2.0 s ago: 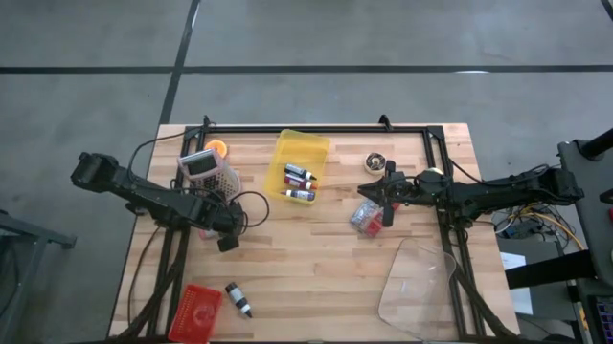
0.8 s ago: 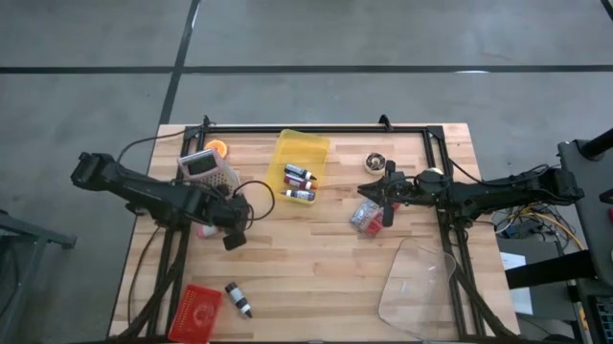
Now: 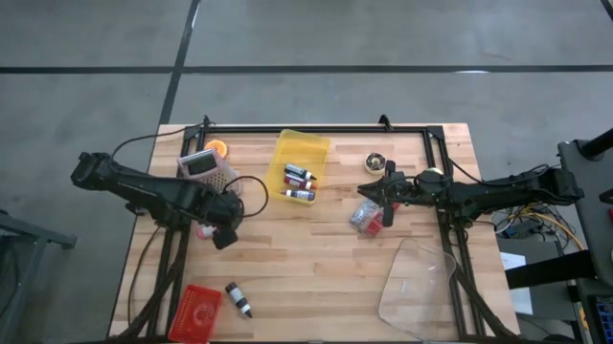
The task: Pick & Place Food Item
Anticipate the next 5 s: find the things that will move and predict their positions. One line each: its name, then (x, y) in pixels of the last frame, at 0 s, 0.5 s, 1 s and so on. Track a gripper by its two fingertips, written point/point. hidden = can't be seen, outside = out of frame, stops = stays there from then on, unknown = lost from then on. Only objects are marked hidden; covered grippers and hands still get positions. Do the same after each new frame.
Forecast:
pink food coloring bottle: (211, 231) (211, 231) (211, 231) (211, 232) (211, 233) (212, 233) hidden hidden hidden (287, 160) (288, 160)
robot's left gripper: (222, 212)/(228, 227) (211, 222)/(217, 235) (211, 224)/(218, 237) (213, 226)/(219, 239) (215, 229)/(218, 236) (221, 232)/(225, 239) (240, 225)/(244, 232) (269, 199)/(273, 206) (290, 170)/(295, 177) (289, 157)/(294, 162) (288, 155)/(293, 159)

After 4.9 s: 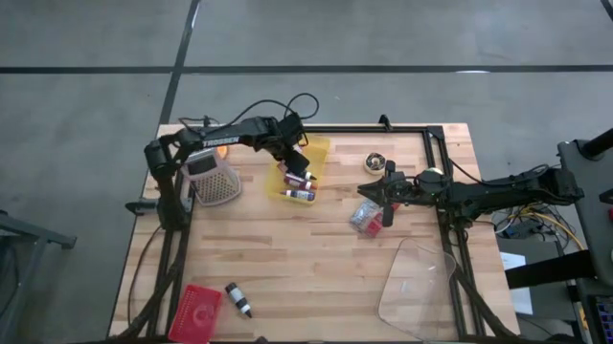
pink food coloring bottle: (288, 160) (287, 161) (285, 165) (283, 165) (280, 164) (276, 170) stops
dark red food coloring bottle: (300, 183) (300, 183) (300, 183) (299, 183) (298, 183) (292, 185) (290, 185) stops
purple food coloring bottle: (299, 194) (299, 194) (299, 194) (299, 194) (297, 194) (291, 194) (287, 193) stops
robot's left gripper: (289, 156)/(294, 160) (285, 158)/(291, 162) (283, 162)/(289, 166) (282, 162)/(287, 166) (277, 161)/(283, 165) (272, 169)/(278, 172) (272, 170)/(278, 173) (271, 170)/(277, 173) (270, 169)/(278, 174) stops

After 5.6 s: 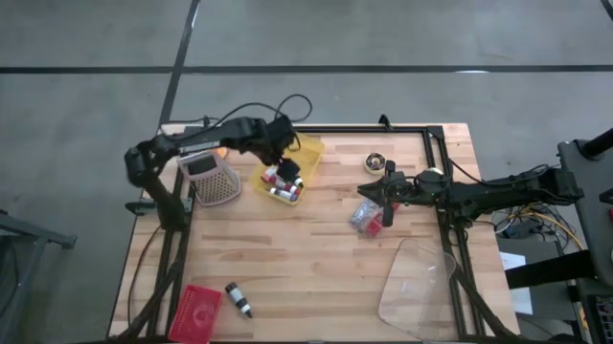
robot's left gripper: (278, 159)/(288, 169) (276, 177)/(285, 192) (259, 175)/(271, 189) (244, 168)/(257, 180) (246, 160)/(259, 172) (251, 160)/(263, 173) (236, 157)/(249, 169) (215, 156)/(230, 165) (189, 136)/(202, 138) (192, 135)/(204, 135) (196, 140)/(207, 139)

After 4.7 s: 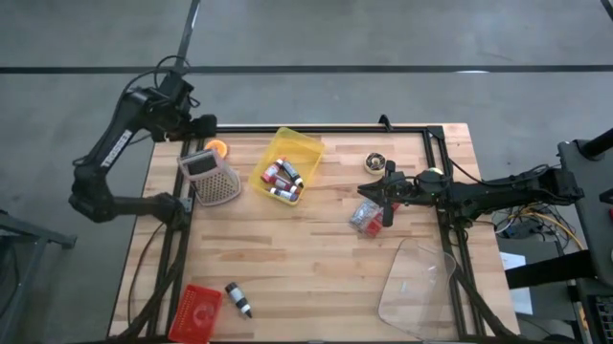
pink box grater: (210, 177) (210, 177) (210, 180) (212, 189) (218, 200) (223, 211) (228, 222) stops
robot's left gripper: (194, 138)/(205, 137) (200, 146)/(211, 144) (201, 162)/(212, 160) (209, 176)/(220, 173) (228, 187)/(238, 185) (245, 205)/(255, 206) (229, 190)/(240, 190) (220, 178)/(229, 180) (221, 166)/(231, 165) (223, 157)/(233, 156) (203, 184)/(214, 182)

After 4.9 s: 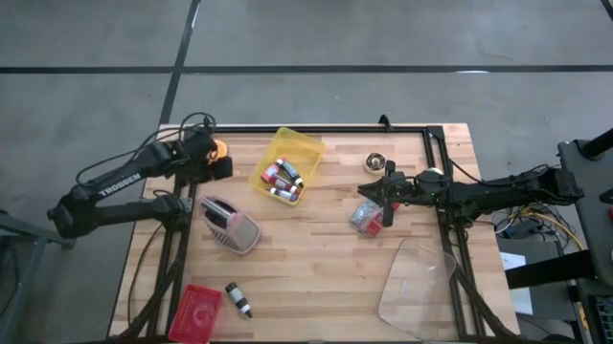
pink box grater: (229, 225) (229, 225) (230, 231) (238, 241) (238, 242) (238, 242) (238, 242) (238, 242) (238, 243) stops
robot's left gripper: (213, 177)/(223, 176) (204, 196)/(215, 193) (235, 210)/(245, 207) (264, 219)/(273, 217) (280, 209)/(288, 211) (281, 173)/(290, 178) (274, 171)/(283, 176) (281, 166)/(288, 173) (302, 177)/(305, 190) (281, 212)/(286, 225) (273, 246)/(275, 261)

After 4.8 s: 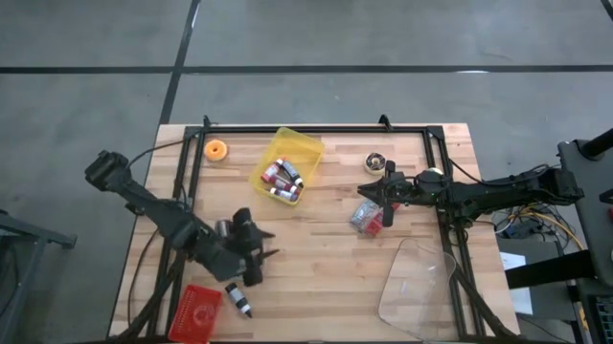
pink box grater: (238, 245) (235, 252) (232, 254) (228, 249) (224, 239) (217, 221) stops
robot's left gripper: (276, 236)/(279, 250) (272, 255)/(272, 271) (260, 284)/(257, 299) (250, 282)/(246, 296) (247, 261)/(244, 274) (238, 232)/(237, 244) (240, 243)/(238, 256) (245, 282)/(241, 297) (248, 289)/(244, 302) (248, 297)/(245, 310) (248, 295)/(245, 308)

